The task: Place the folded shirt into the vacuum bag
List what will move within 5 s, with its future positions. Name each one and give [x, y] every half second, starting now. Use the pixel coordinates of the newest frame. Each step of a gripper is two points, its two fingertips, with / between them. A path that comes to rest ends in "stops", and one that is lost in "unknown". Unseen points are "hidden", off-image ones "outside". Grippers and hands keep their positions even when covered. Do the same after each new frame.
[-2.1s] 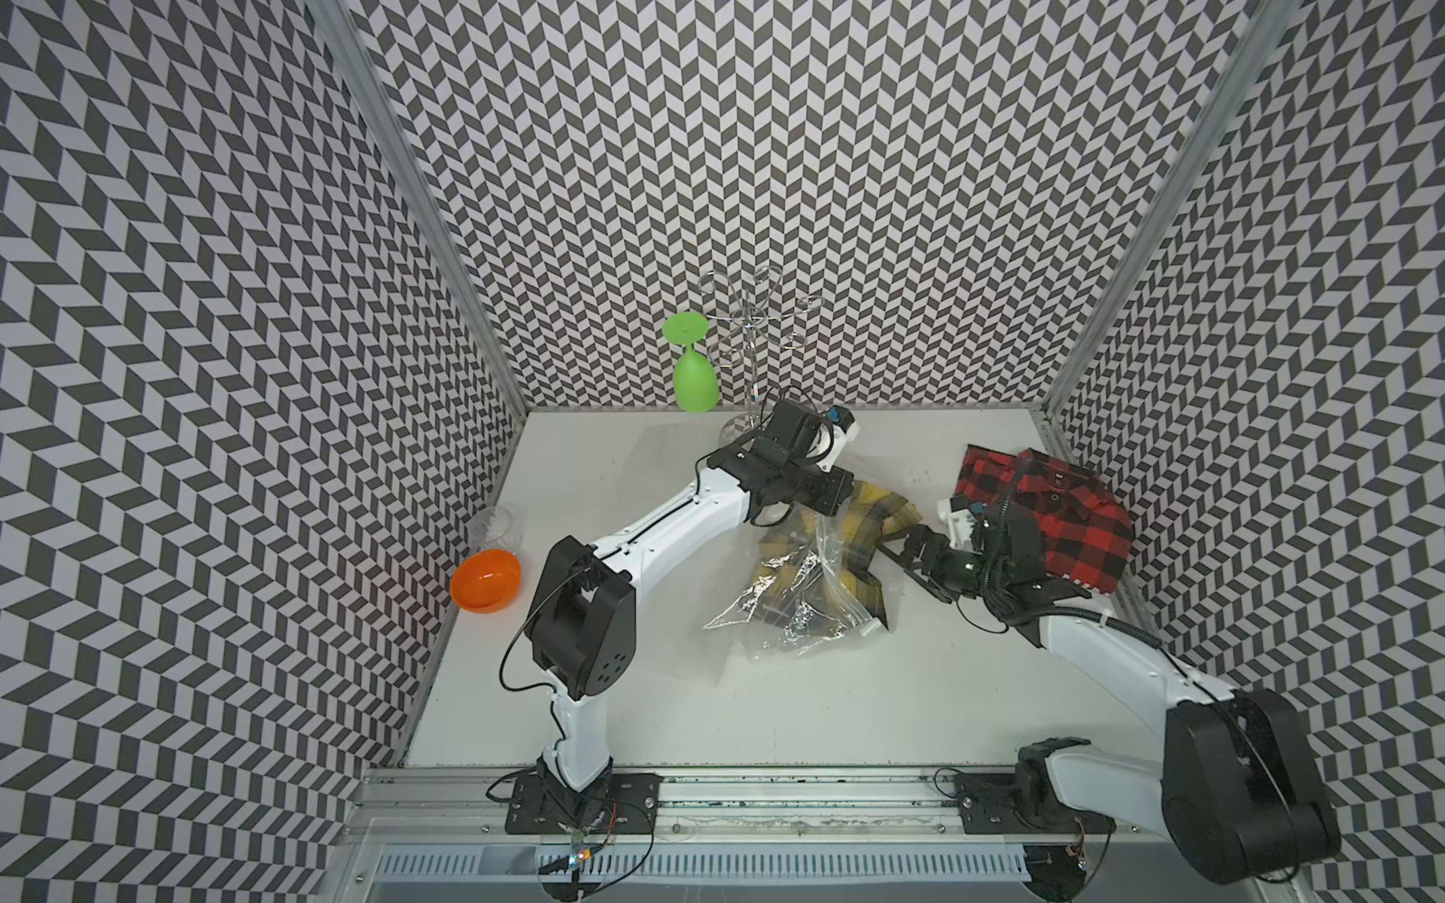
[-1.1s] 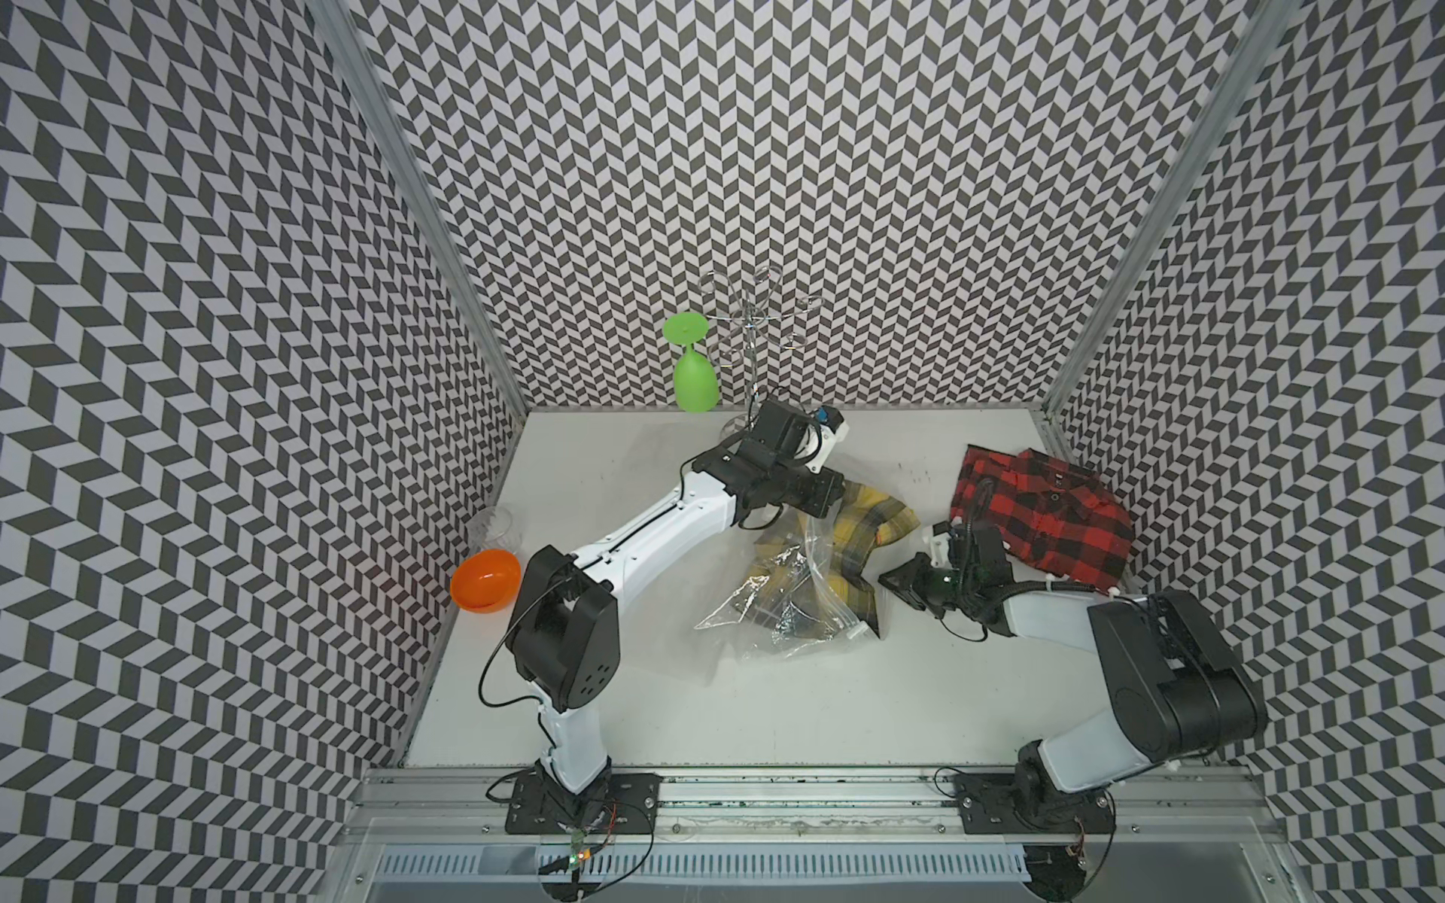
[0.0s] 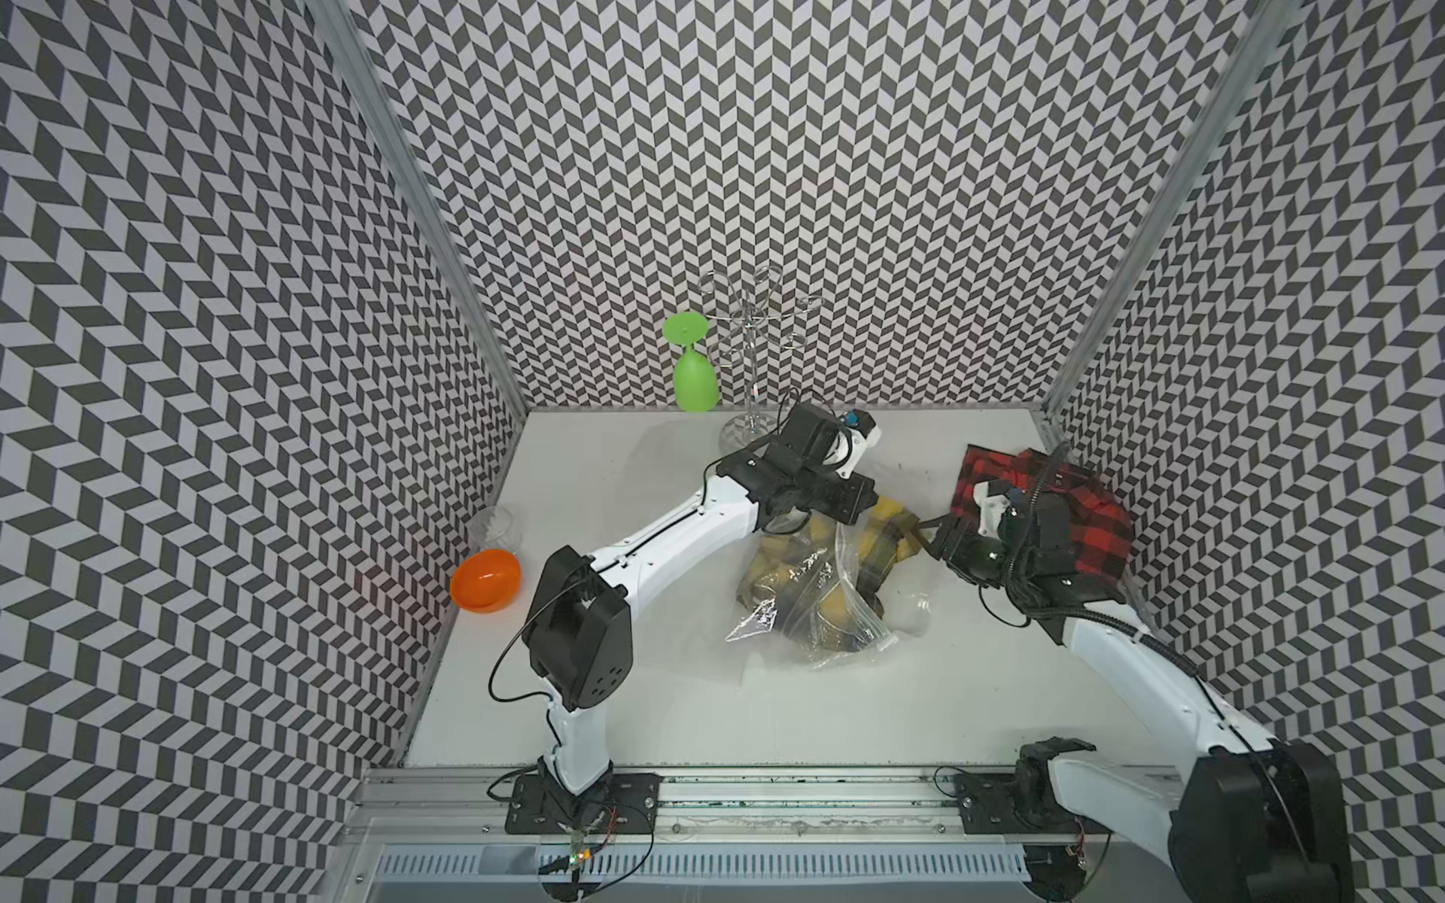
yellow plaid shirt: [831, 573] [847, 578] [847, 582] [835, 585] [856, 587] [859, 592] [860, 571] [855, 571] [839, 573] [818, 578] [813, 578]
clear plastic vacuum bag: [761, 562] [790, 565] [796, 569] [786, 573] [802, 571] [792, 583] [781, 576] [780, 574] [770, 566] [752, 564] [745, 564]
robot's left gripper: [877, 501]/[878, 501] [931, 491]/[932, 491] [904, 520]/[904, 520] [916, 507]/[918, 509] [960, 502]/[963, 504] [881, 543]/[908, 564] [709, 526]/[739, 522] [687, 581]/[712, 569] [679, 533]/[701, 518] [682, 491]/[703, 478] [695, 492]/[723, 483]
robot's right gripper: [912, 529]/[932, 545] [875, 564]/[888, 579] [877, 555]/[881, 559] [869, 552]/[875, 557] [885, 591]/[889, 595] [898, 589]/[901, 594] [895, 573]/[897, 577] [894, 572]/[897, 576] [878, 579]/[881, 583] [852, 581]/[855, 585] [856, 586]/[859, 591]

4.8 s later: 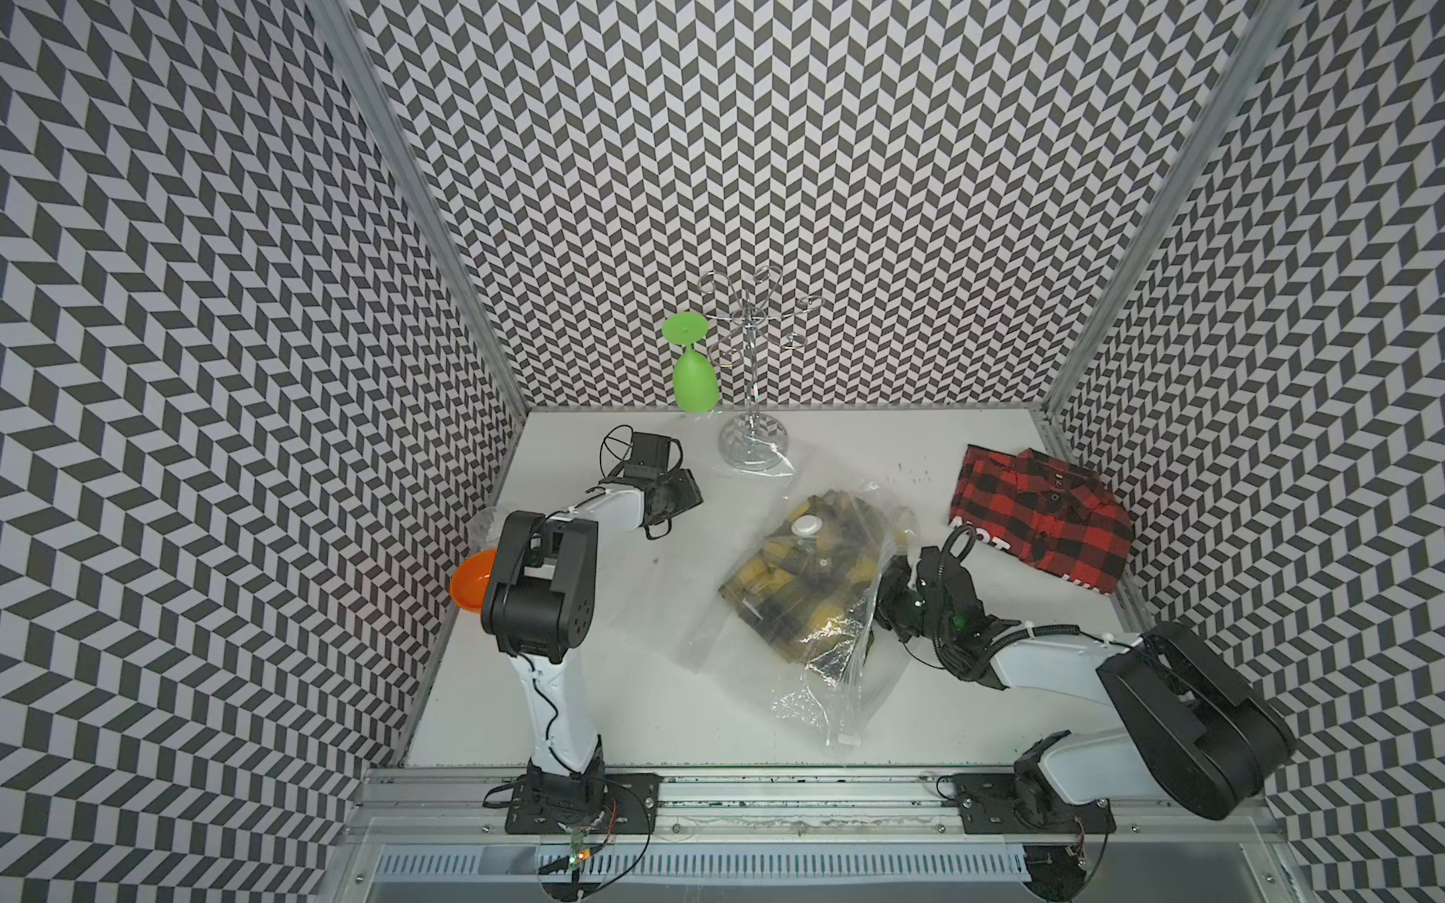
robot's left gripper: [676, 503]/[701, 491] [806, 504]/[839, 512] [863, 572]/[893, 587] [858, 537]/[859, 538] [871, 543]/[871, 543] [867, 527]/[867, 527] [873, 557]/[875, 558] [842, 523]/[844, 524] [835, 520]/[837, 521] [818, 524]/[820, 525] [824, 515]/[834, 520]
robot's right gripper: [853, 588]/[856, 592] [853, 577]/[861, 588] [846, 575]/[857, 588] [849, 584]/[863, 603] [833, 558]/[836, 563] [832, 604]/[834, 606] [820, 563]/[822, 565] [839, 568]/[856, 583] [837, 551]/[842, 555] [838, 575]/[848, 584] [858, 569]/[875, 583]

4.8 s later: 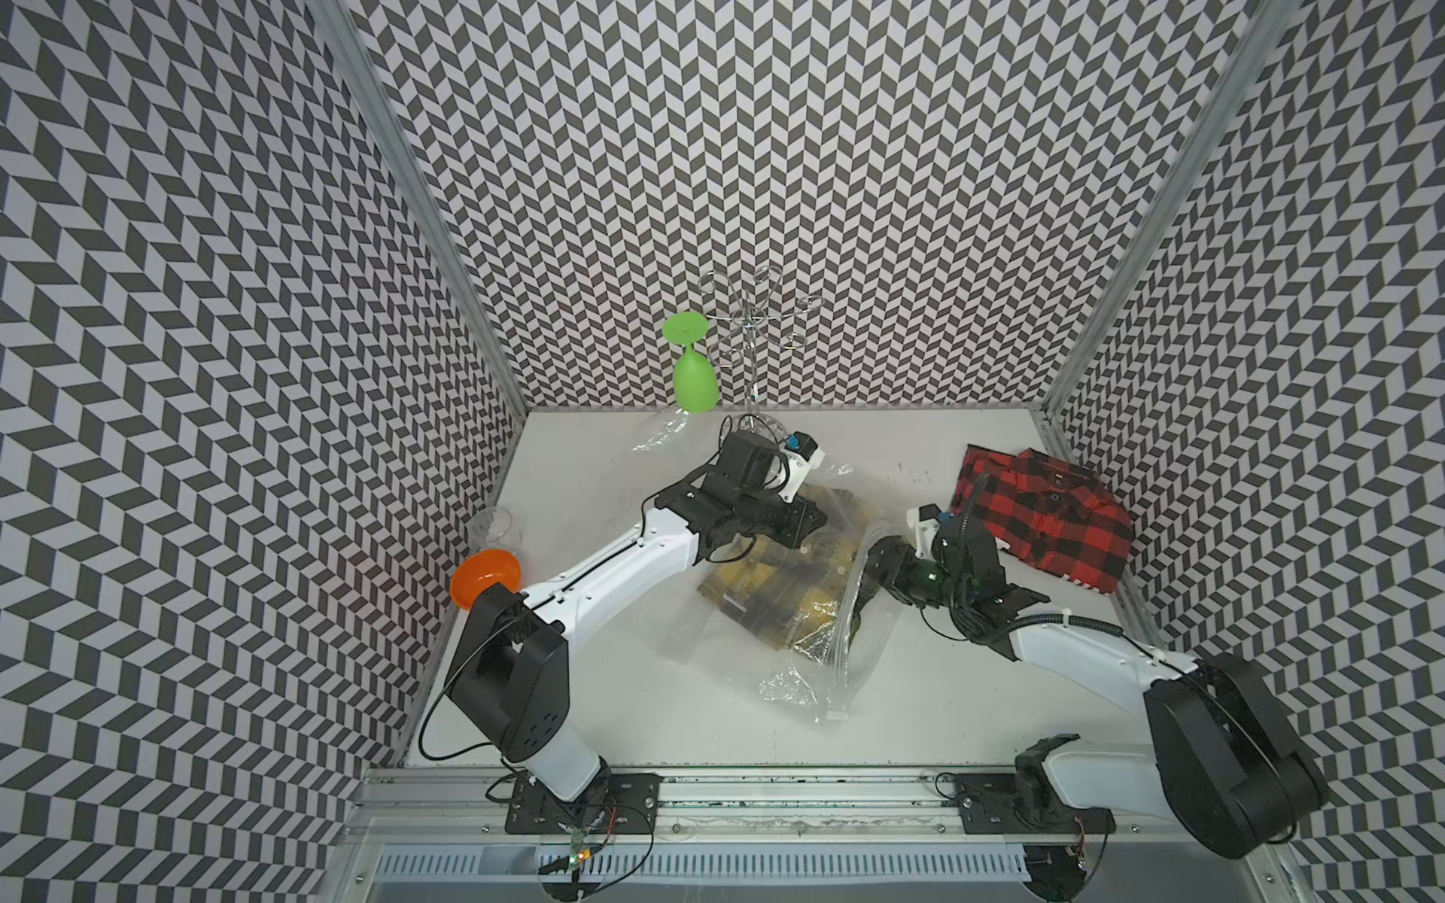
robot's left gripper: [824, 520]/[827, 522] [808, 506]/[833, 518] [827, 500]/[856, 517] [842, 517]/[873, 535] [874, 550]/[903, 574] [863, 568]/[884, 588] [871, 529]/[872, 530] [897, 541]/[897, 542] [897, 536]/[897, 537] [832, 490]/[832, 490] [828, 501]/[828, 501]
robot's right gripper: [853, 556]/[868, 568] [838, 564]/[855, 578] [900, 544]/[917, 559] [919, 551]/[935, 568] [899, 563]/[911, 579] [885, 560]/[895, 577] [871, 564]/[885, 585] [856, 557]/[862, 563] [848, 541]/[853, 544] [840, 526]/[857, 539] [909, 555]/[927, 572]

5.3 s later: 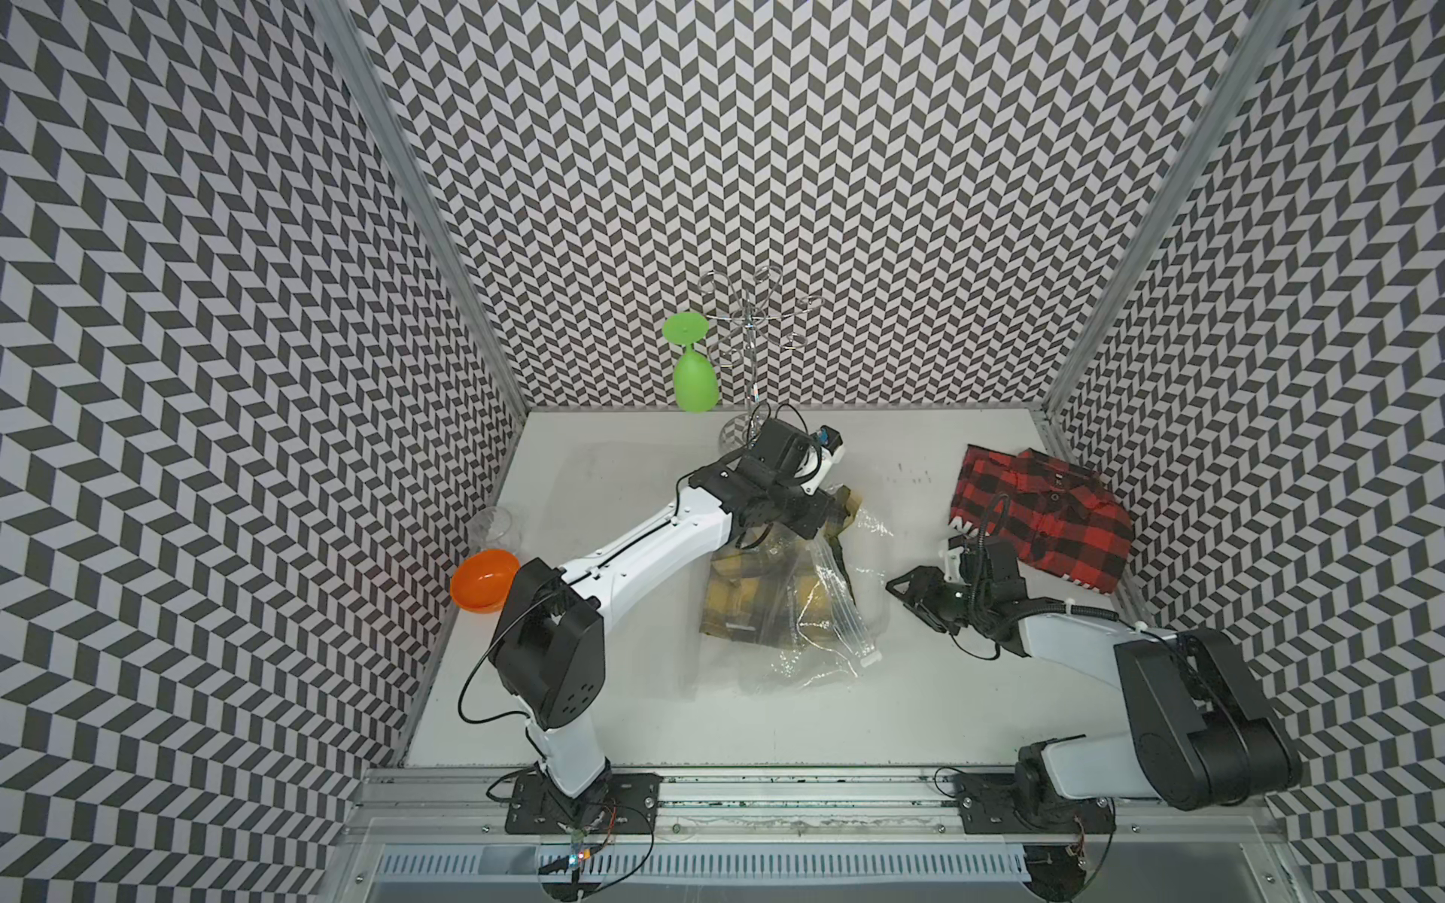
red plaid shirt: [1043, 517] [1043, 517] [1043, 517] [1043, 517] [1039, 518] [1018, 521] [997, 525] [989, 526] [984, 531] [967, 554] [969, 560]
robot's left gripper: [824, 507]/[827, 508] [809, 510]/[819, 516] [797, 488]/[826, 503] [721, 448]/[782, 461] [715, 450]/[776, 460] [728, 450]/[787, 461] [737, 451]/[795, 464] [806, 476]/[861, 500] [812, 479]/[867, 504] [812, 475]/[866, 500] [859, 475]/[911, 502]
robot's right gripper: [887, 586]/[903, 601] [851, 601]/[863, 614] [901, 533]/[924, 552] [966, 473]/[992, 496] [961, 479]/[986, 500] [913, 504]/[937, 519] [885, 564]/[911, 576] [988, 505]/[1011, 528] [955, 530]/[976, 551] [926, 558]/[945, 580] [1023, 521]/[1043, 549]

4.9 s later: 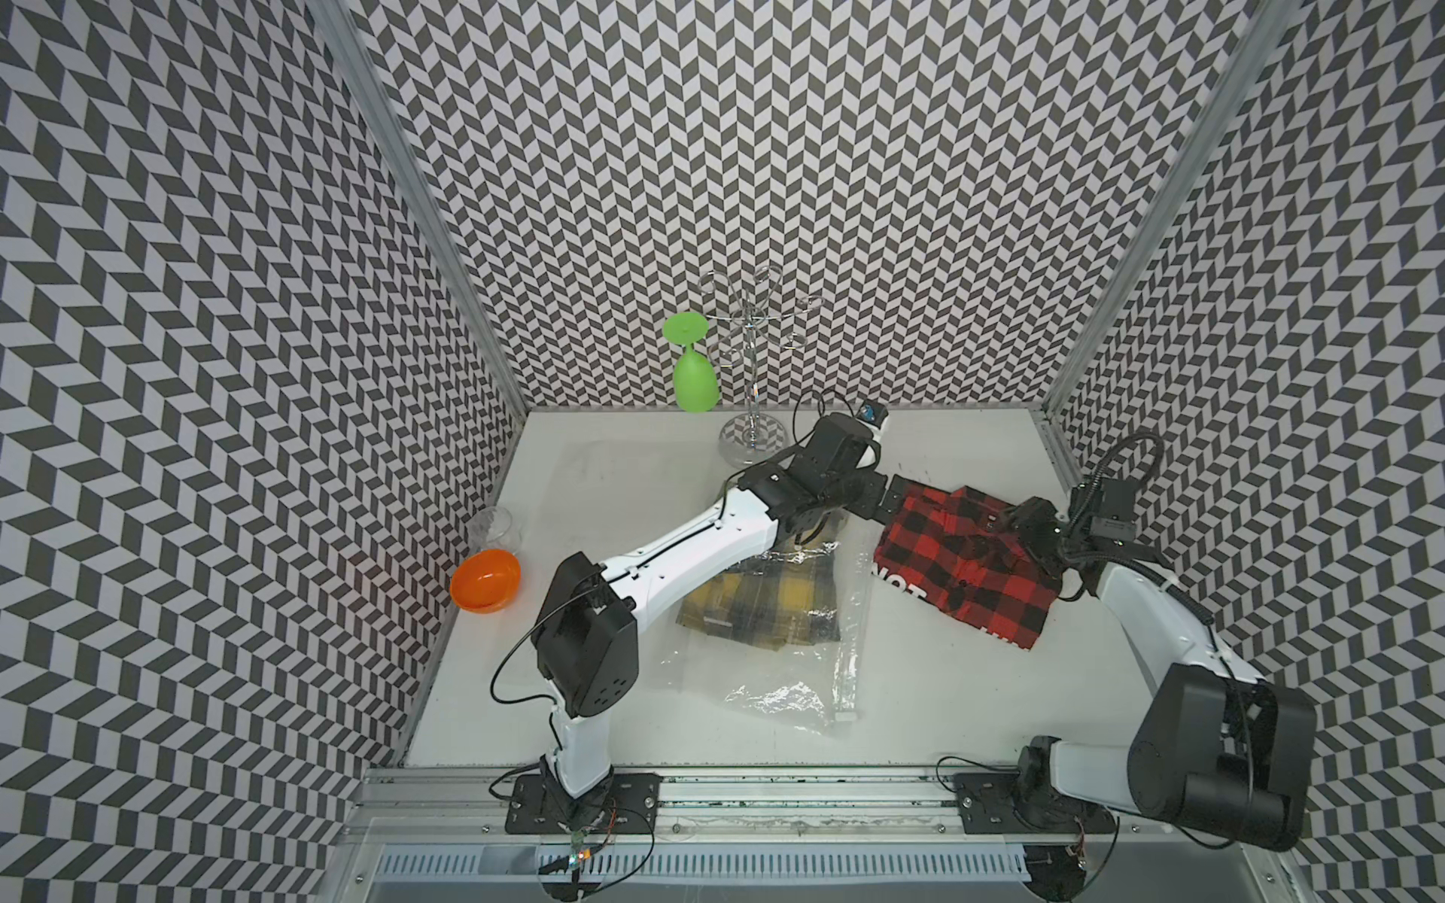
red plaid shirt: [969, 560] [969, 561] [971, 562] [977, 561] [982, 560] [977, 553] [965, 542] [955, 533] [946, 529] stops
robot's left gripper: [851, 463]/[904, 489] [887, 485]/[936, 514] [907, 532]/[951, 562] [916, 542]/[958, 570] [918, 559]/[959, 589] [938, 543]/[978, 573] [925, 562]/[964, 588] [923, 573]/[961, 599] [875, 496]/[917, 518] [811, 490]/[855, 508] [799, 489]/[844, 507]
robot's right gripper: [1000, 513]/[1019, 539] [1040, 543]/[1067, 589] [1029, 570]/[1054, 617] [1016, 570]/[1036, 611] [1017, 586]/[1023, 597] [1050, 564]/[1053, 567] [1019, 529]/[1022, 531] [984, 518]/[988, 520] [981, 509]/[985, 510] [947, 537]/[955, 537] [898, 535]/[950, 540]

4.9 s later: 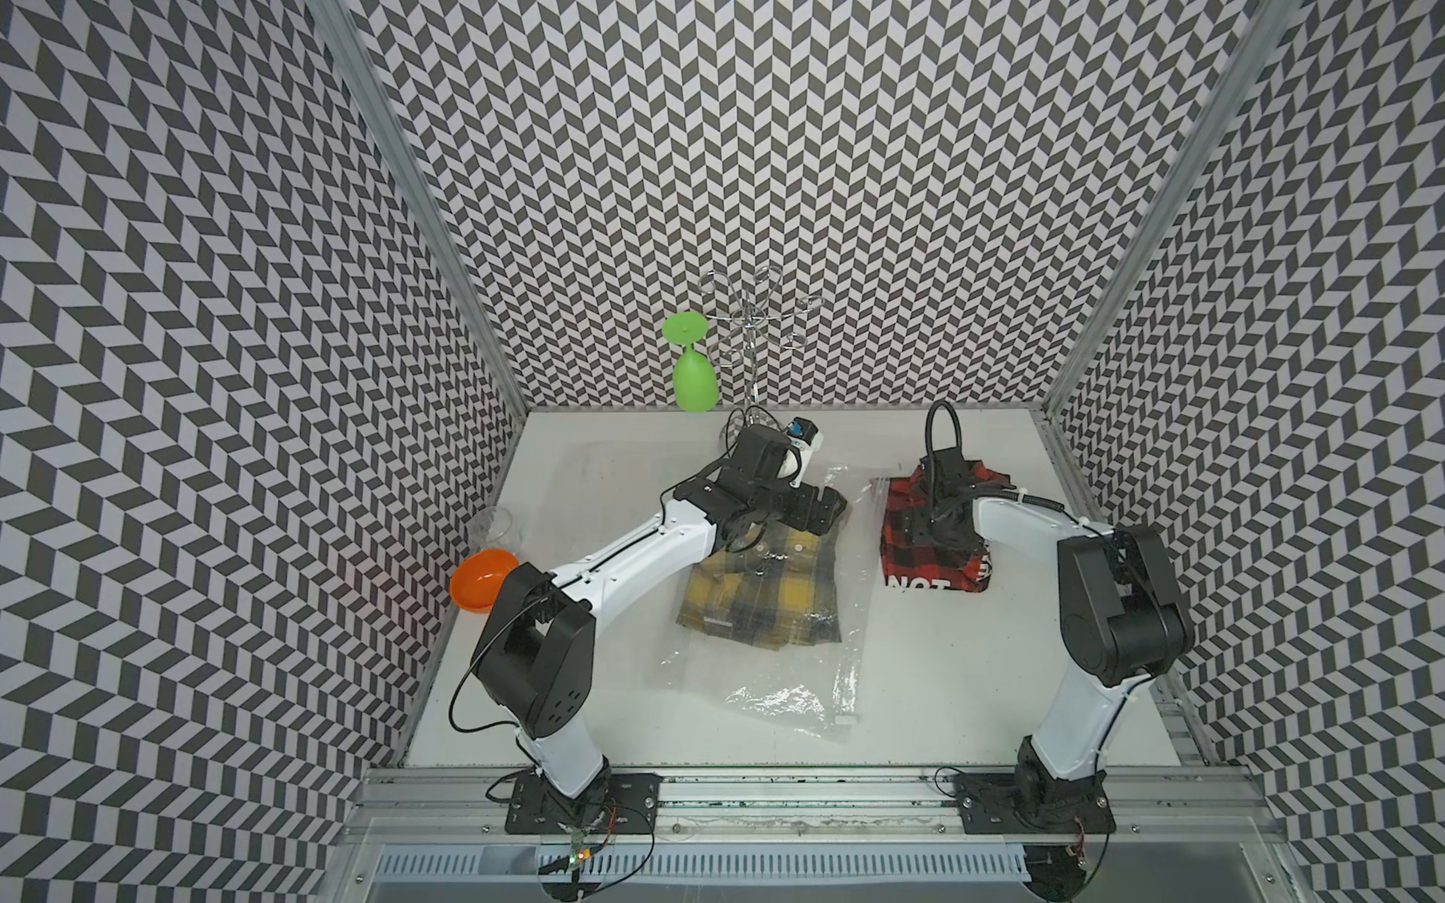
red plaid shirt: [942, 526] [938, 524] [924, 515] [954, 531] [979, 529] [963, 528] [905, 520] [865, 561] [829, 587] [817, 567] [795, 596]
robot's left gripper: [801, 488]/[845, 506] [795, 488]/[841, 508] [795, 483]/[841, 503] [807, 498]/[855, 521] [848, 588]/[891, 631] [826, 552]/[828, 553] [787, 517]/[788, 517] [794, 496]/[795, 497] [811, 507]/[811, 507] [826, 522]/[826, 522] [815, 521]/[815, 521]
robot's right gripper: [907, 535]/[955, 540] [890, 542]/[943, 545] [900, 537]/[918, 538] [950, 550]/[957, 551] [981, 547]/[988, 549] [961, 545]/[967, 547] [915, 547]/[921, 545] [878, 591]/[883, 586] [841, 616]/[844, 609] [845, 570]/[849, 564] [812, 605]/[836, 560]

